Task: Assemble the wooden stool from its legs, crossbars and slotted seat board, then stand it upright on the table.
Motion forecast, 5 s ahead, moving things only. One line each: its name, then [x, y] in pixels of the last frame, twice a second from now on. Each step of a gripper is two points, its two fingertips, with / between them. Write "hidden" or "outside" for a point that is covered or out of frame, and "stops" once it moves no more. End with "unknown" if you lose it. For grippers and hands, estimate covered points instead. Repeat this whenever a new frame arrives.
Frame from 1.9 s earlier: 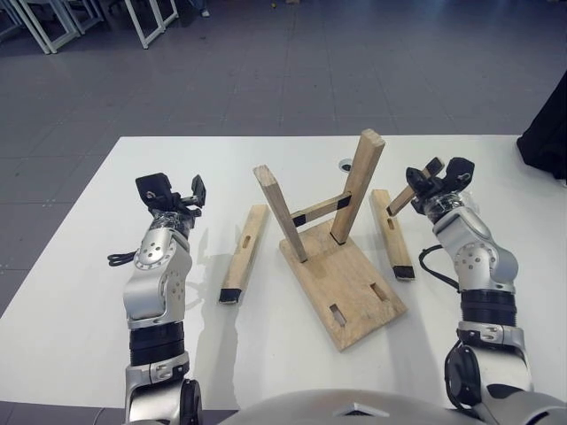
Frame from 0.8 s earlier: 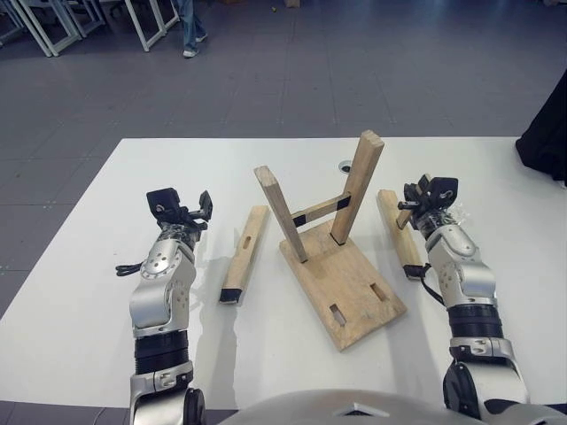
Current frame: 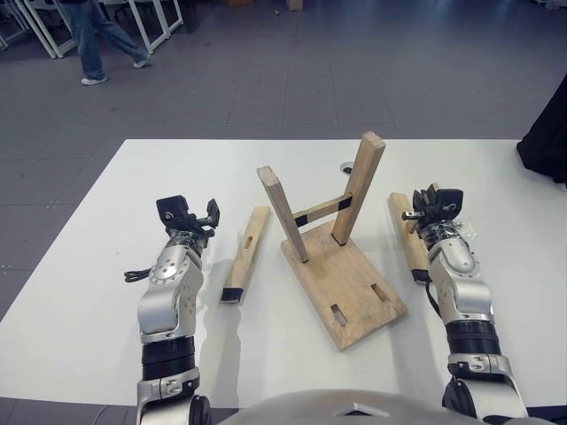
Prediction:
slotted wooden leg: [410, 236] [417, 236] [417, 236] [417, 236] [416, 237] [432, 237] [346, 141] [250, 105] [219, 110] [195, 104] [203, 138]
wooden crossbar with black tip: [423, 209] [431, 207] [431, 207] [431, 207] [426, 208] [442, 210] [380, 95] [297, 37] [276, 38] [249, 29] [252, 72]
left gripper: [175, 199]/[214, 198] [175, 201]/[213, 200] [174, 203]/[212, 202] [174, 205]/[212, 204] [175, 205]/[213, 205] [182, 208]/[220, 209] [206, 153]/[237, 152] [250, 115]/[238, 110] [271, 105]/[244, 97] [243, 93]/[225, 86] [245, 123]/[234, 124]
right gripper: [415, 190]/[432, 189] [428, 155]/[470, 155] [419, 183]/[463, 184] [409, 211]/[456, 213] [403, 246]/[433, 246] [428, 256]/[449, 254] [380, 182]/[399, 174] [318, 158]/[335, 145] [291, 184]/[312, 163] [328, 197]/[349, 170] [362, 215]/[384, 187]

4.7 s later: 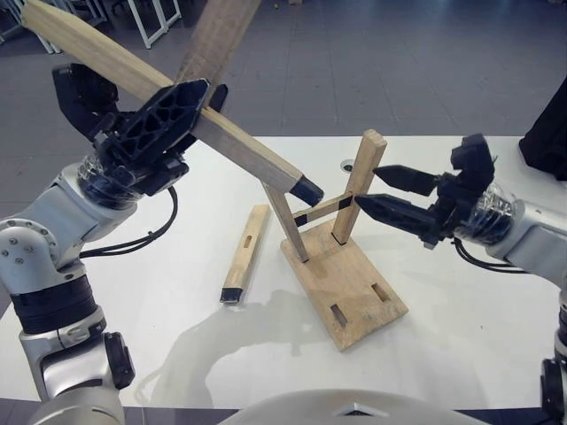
wooden stool seat with two legs and crossbar attached: [333, 252] [333, 252] [333, 252] [331, 249] [322, 230] [324, 227] [323, 223] [302, 204] stops
slotted wooden leg: [177, 102] [220, 162] [263, 221] [297, 267] [297, 256] [303, 252] [301, 248] [283, 223] [284, 225] [288, 221] [288, 221]
wooden crossbar with black tip: [225, 22] [269, 105] [314, 188] [349, 253] [346, 248] [351, 250] [348, 248] [327, 221] [327, 218] [330, 215] [330, 215]
left gripper: [225, 86]/[208, 81] [258, 148]/[252, 153] [291, 210]/[296, 225] [318, 258]/[330, 281] [317, 248]/[327, 271] [322, 246]/[330, 269] [320, 243]/[327, 267] [301, 219]/[308, 240] [301, 219]/[311, 240] [293, 214]/[307, 240] [237, 207]/[267, 229]
right gripper: [354, 198]/[373, 170] [367, 226]/[391, 199] [380, 253]/[409, 228] [390, 275]/[423, 252] [389, 276]/[423, 252] [389, 273]/[423, 250] [388, 267]/[424, 244] [388, 257]/[423, 234] [383, 253]/[415, 228] [384, 254]/[417, 229] [386, 255]/[421, 231]

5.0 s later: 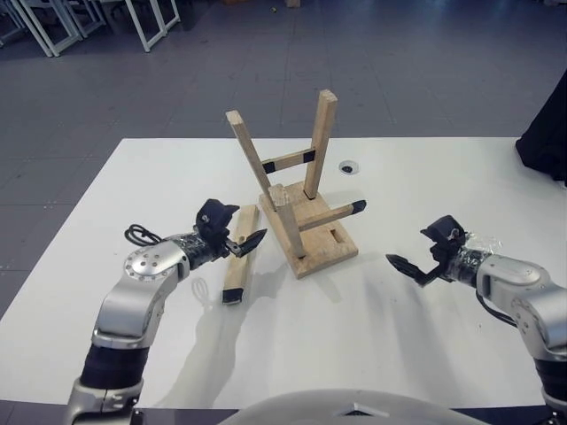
slotted wooden leg: [288, 221] [288, 221] [288, 221] [288, 221] [288, 221] [288, 221] [288, 221] [288, 221] [288, 221] [288, 221] [258, 220]
slotted wooden leg: [241, 253] [225, 230] [210, 207] [194, 183] [246, 143] [299, 104] [335, 80] [352, 69] [376, 84] [396, 169] [394, 203]
wooden crossbar with black tip: [330, 215] [330, 215] [330, 215] [330, 215] [330, 215] [330, 215] [330, 215] [330, 215] [330, 215] [330, 215] [304, 223]
left gripper: [237, 207]/[267, 229] [220, 207]/[246, 221] [203, 208]/[226, 213] [186, 208]/[206, 205] [229, 179]/[248, 181] [273, 151]/[290, 156] [299, 135]/[318, 145] [295, 126]/[308, 140] [270, 135]/[281, 147] [227, 193]/[261, 202] [214, 209]/[252, 217]
right gripper: [386, 255]/[421, 231] [384, 248]/[420, 226] [381, 240]/[420, 222] [378, 233]/[419, 217] [349, 167]/[373, 164] [320, 101]/[326, 112] [304, 68]/[302, 82] [323, 50]/[324, 62] [355, 56]/[359, 67] [369, 170]/[386, 167] [357, 214]/[370, 201]

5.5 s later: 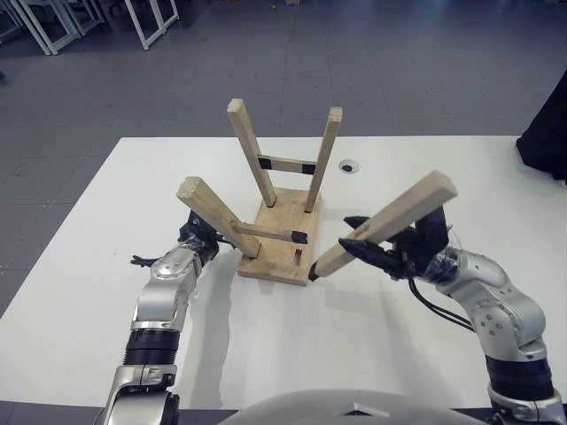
wooden stool seat with two legs and crossbar attached: [283, 206] [284, 207] [285, 207] [294, 204] [304, 202] [313, 199] [322, 198] [330, 197] [330, 197] [331, 197] [333, 201]
slotted wooden leg: [221, 219] [223, 220] [226, 220] [237, 214] [247, 208] [257, 202] [264, 197] [270, 193] [270, 192] [272, 194] [280, 205]
slotted wooden leg: [386, 224] [361, 225] [351, 228] [351, 226] [351, 224] [351, 222] [351, 220] [351, 218] [351, 217] [354, 218] [369, 226]
wooden crossbar with black tip: [270, 233] [273, 233] [276, 233] [285, 228] [294, 224] [302, 220] [307, 215] [310, 211] [311, 210] [313, 212] [323, 223]
left gripper: [208, 215]/[245, 222] [213, 213]/[251, 220] [216, 212]/[254, 220] [217, 213]/[255, 220] [217, 213]/[255, 221] [223, 195]/[263, 205] [248, 106]/[300, 121] [276, 44]/[329, 68] [307, 101]/[328, 139] [315, 173]/[327, 207] outside
right gripper: [338, 240]/[344, 219] [322, 241]/[328, 218] [315, 245]/[319, 222] [316, 243]/[321, 221] [318, 241]/[324, 219] [320, 238]/[326, 218] [321, 235]/[328, 216] [323, 232]/[329, 215] [323, 231]/[330, 214] [326, 234]/[334, 215] [340, 245]/[346, 222]

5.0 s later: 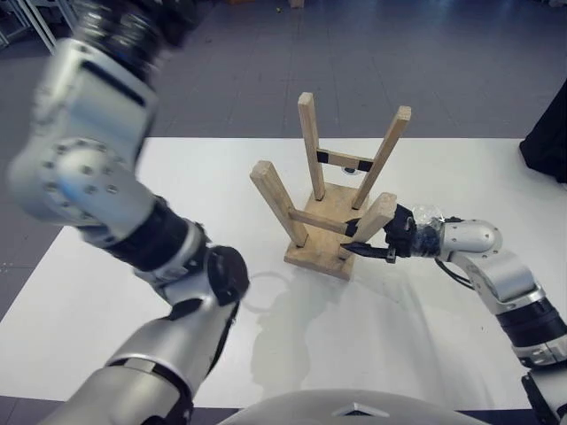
wooden stool seat with two legs and crossbar attached: [333, 201] [333, 203] [326, 203] [316, 201] [316, 200] [316, 200] [316, 200] [327, 215] [338, 229] [338, 234] [338, 238]
slotted wooden leg: [280, 205] [280, 208] [265, 201] [242, 186] [241, 184] [241, 184] [241, 184] [251, 183] [260, 182] [270, 205] [279, 229]
slotted wooden leg: [369, 226] [370, 230] [344, 231] [299, 228] [294, 228] [294, 228] [294, 228] [273, 232] [252, 236] [262, 211] [272, 186]
wooden crossbar with black tip: [323, 223] [324, 226] [305, 222] [271, 212] [268, 211] [268, 211] [268, 212] [265, 209] [262, 206] [270, 206] [278, 205]
left gripper: outside outside [214, 194]/[250, 205] [212, 230]/[242, 245] [222, 233]/[253, 259] [289, 195]/[318, 228] [308, 203]/[323, 223] [287, 209]/[295, 228] [265, 216]/[266, 233] [247, 204]/[250, 216] [229, 191]/[234, 198]
right gripper: [340, 245]/[346, 222] [360, 263]/[365, 232] [351, 270]/[359, 237] [332, 265]/[347, 236] [356, 264]/[373, 238] [368, 264]/[387, 239] [375, 248]/[397, 224] [367, 237]/[380, 212] [359, 227]/[362, 201] [375, 208]/[375, 191] [392, 189]/[388, 182]

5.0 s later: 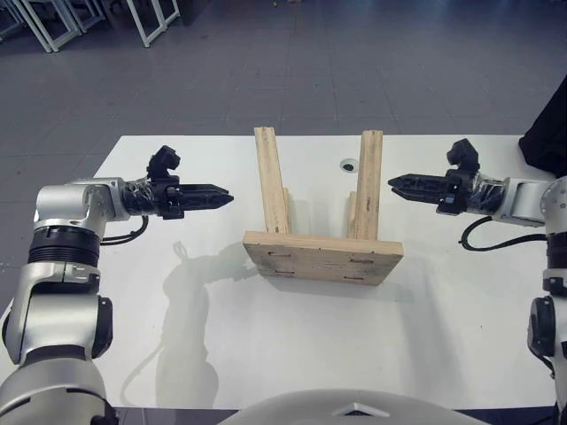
wooden stool seat with two legs and crossbar attached: [338, 238] [338, 238] [338, 238] [337, 229] [330, 220] [321, 195] stops
slotted wooden leg: [279, 229] [279, 229] [279, 229] [274, 220] [270, 228] [270, 188] stops
slotted wooden leg: [272, 186] [272, 186] [272, 186] [272, 168] [260, 169] [252, 241] stops
wooden crossbar with black tip: [278, 205] [278, 205] [278, 205] [275, 194] [267, 199] [262, 212] stops
left gripper: [229, 191]/[234, 198] [243, 214]/[248, 225] [257, 236]/[263, 251] [261, 228]/[263, 244] [237, 206]/[242, 215] [248, 177]/[257, 153] [218, 192]/[215, 160] [195, 143]/[233, 143] [195, 137]/[233, 136] [207, 137]/[245, 137] [206, 139]/[244, 139]
right gripper: [392, 189]/[388, 182] [382, 224]/[382, 211] [372, 259]/[375, 241] [365, 261]/[371, 245] [384, 229]/[387, 220] [374, 162]/[377, 187] [424, 142]/[408, 177] [408, 148]/[446, 147] [380, 138]/[416, 134] [395, 142]/[432, 139] [391, 148]/[429, 145]

